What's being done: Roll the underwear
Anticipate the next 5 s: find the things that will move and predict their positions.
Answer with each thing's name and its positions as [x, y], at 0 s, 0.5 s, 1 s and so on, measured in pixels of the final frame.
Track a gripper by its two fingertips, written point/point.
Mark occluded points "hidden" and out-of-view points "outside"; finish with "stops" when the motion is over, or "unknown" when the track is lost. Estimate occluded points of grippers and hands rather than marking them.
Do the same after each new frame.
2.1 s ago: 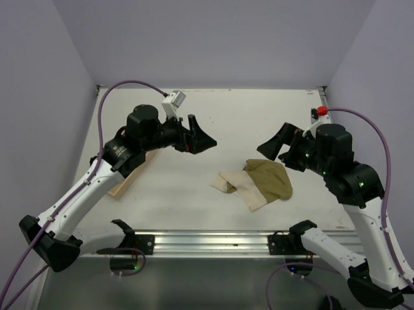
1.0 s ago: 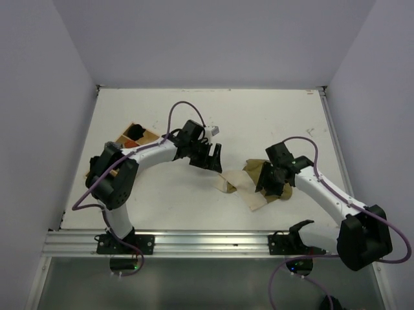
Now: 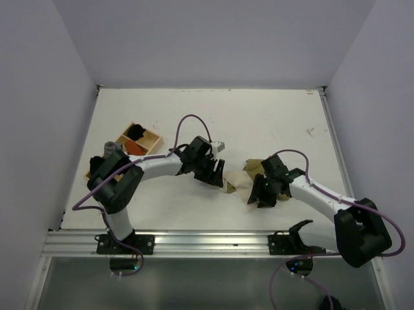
olive underwear with beige waistband: [256, 183] [256, 183] [255, 182] [249, 164] [245, 123] [240, 127] [238, 169] [236, 177] [236, 171] [236, 165] [236, 164]
robot's left gripper: [210, 181]/[221, 186] [211, 183]/[218, 185] [214, 186]/[214, 186] [202, 139]/[202, 139] [196, 100]/[196, 100] [192, 117]/[192, 117] [189, 149]/[189, 149] [201, 153]/[201, 153] [205, 127]/[210, 128] [203, 143]/[208, 144] [213, 131]/[219, 133]
robot's right gripper: [248, 202]/[257, 206] [245, 201]/[256, 206] [253, 208]/[253, 208] [262, 149]/[262, 149] [273, 102]/[273, 102] [272, 126]/[272, 126] [271, 150]/[271, 150] [257, 153]/[257, 153] [260, 130]/[268, 133] [264, 159]/[272, 161] [259, 177]/[267, 180]

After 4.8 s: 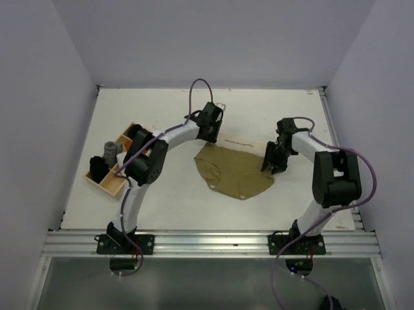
olive underwear with beige waistband: [237, 165] [234, 160] [234, 160] [234, 160] [234, 160] [235, 161] [232, 164] [234, 172] [235, 175] stops
robot's left gripper: [209, 138]/[214, 140] [203, 131]/[212, 134] [233, 158]/[243, 165] [253, 169]/[263, 176] [255, 177]/[265, 183] [262, 179]/[263, 180] [247, 189]/[247, 189] [252, 194]/[252, 194] [247, 198]/[251, 201] [251, 204]/[257, 210] [251, 203]/[256, 209]
robot's right gripper: [262, 170]/[270, 173] [254, 171]/[262, 175] [267, 153]/[274, 157] [272, 155]/[278, 158] [275, 152]/[281, 155] [278, 155]/[278, 155] [282, 167]/[282, 167] [280, 175]/[283, 177] [275, 186]/[279, 189] [276, 183]/[280, 186] [275, 182]/[279, 185]

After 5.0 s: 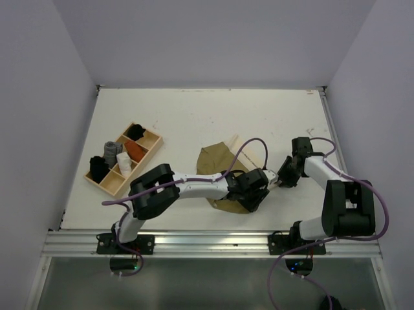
olive underwear with beige waistband: [235, 175] [237, 175] [248, 181] [249, 183] [248, 180] [247, 174] [245, 167] [243, 162] [241, 158] [241, 158] [245, 163]
robot's left gripper: [251, 203]/[256, 208] [257, 204]/[257, 204] [264, 206]/[264, 206] [268, 202]/[268, 202] [244, 177]/[244, 177] [235, 167]/[235, 167] [229, 159]/[229, 159] [224, 153]/[224, 153] [214, 136]/[224, 140] [217, 142]/[225, 147] [225, 166]/[233, 170]
robot's right gripper: [275, 182]/[279, 185] [280, 183]/[280, 183] [294, 182]/[294, 182] [299, 180]/[299, 180] [282, 160]/[282, 160] [272, 146]/[272, 146] [263, 137]/[263, 137] [255, 133]/[255, 133] [243, 125]/[247, 127] [249, 132]/[254, 135] [251, 140]/[256, 142]

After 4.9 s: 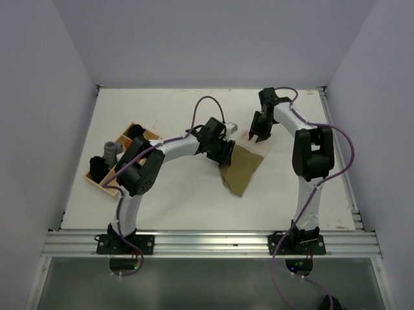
robot's left gripper: [222, 161]/[230, 164] [212, 157]/[221, 159] [219, 162]/[226, 162] [222, 163]/[227, 164] [225, 164]/[227, 165] [227, 166]/[227, 166] [228, 166]/[228, 166] [228, 167]/[230, 167] [223, 158]/[228, 159] [238, 165]/[243, 166] [237, 166]/[241, 167]
robot's right gripper: [251, 139]/[256, 141] [245, 135]/[250, 136] [233, 136]/[239, 137] [234, 138]/[238, 138] [236, 139]/[240, 139] [237, 138]/[237, 138] [237, 136]/[237, 136] [234, 135]/[236, 136] [248, 138]/[253, 140] [263, 183]/[267, 184] [264, 197]/[268, 198]

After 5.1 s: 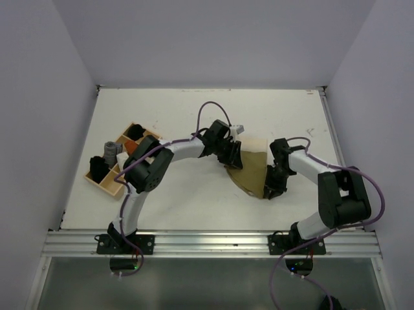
olive underwear with beige waistband: [248, 166] [248, 166] [248, 166] [248, 167] [246, 168] [244, 169] [243, 170] stops
robot's left gripper: [237, 165]/[241, 167] [237, 166]/[243, 168] [256, 185]/[261, 188] [257, 194]/[261, 197] [250, 197]/[254, 200] [246, 198]/[251, 201] [240, 198]/[246, 202] [239, 179]/[249, 185] [205, 151]/[216, 154] [208, 159]/[219, 163] [211, 160]/[221, 164]
robot's right gripper: [264, 196]/[268, 197] [262, 164]/[267, 166] [261, 144]/[266, 146] [263, 146]/[266, 147] [264, 145]/[266, 146] [266, 146]/[266, 146] [265, 147]/[266, 147] [267, 149]/[271, 151] [251, 134]/[257, 136] [232, 136]/[239, 139] [231, 139]/[238, 142]

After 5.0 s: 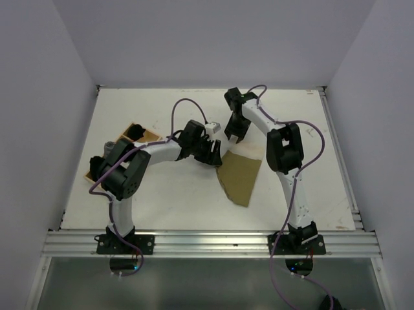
robot's left gripper: [211, 160]/[221, 164] [213, 161]/[222, 165] [216, 165]/[224, 168] [220, 168]/[221, 168] [217, 165]/[217, 165] [215, 166]/[215, 166] [218, 164]/[218, 164] [226, 164]/[226, 164] [236, 163]/[236, 163] [243, 171]/[243, 171] [248, 175]/[254, 180]
robot's right gripper: [231, 139]/[238, 142] [231, 133]/[238, 136] [231, 136]/[238, 138] [234, 143]/[236, 143] [233, 142]/[233, 142] [231, 138]/[231, 138] [234, 138]/[234, 138] [234, 135]/[234, 135] [243, 136]/[243, 136] [250, 142]/[250, 142] [255, 144]/[259, 146]

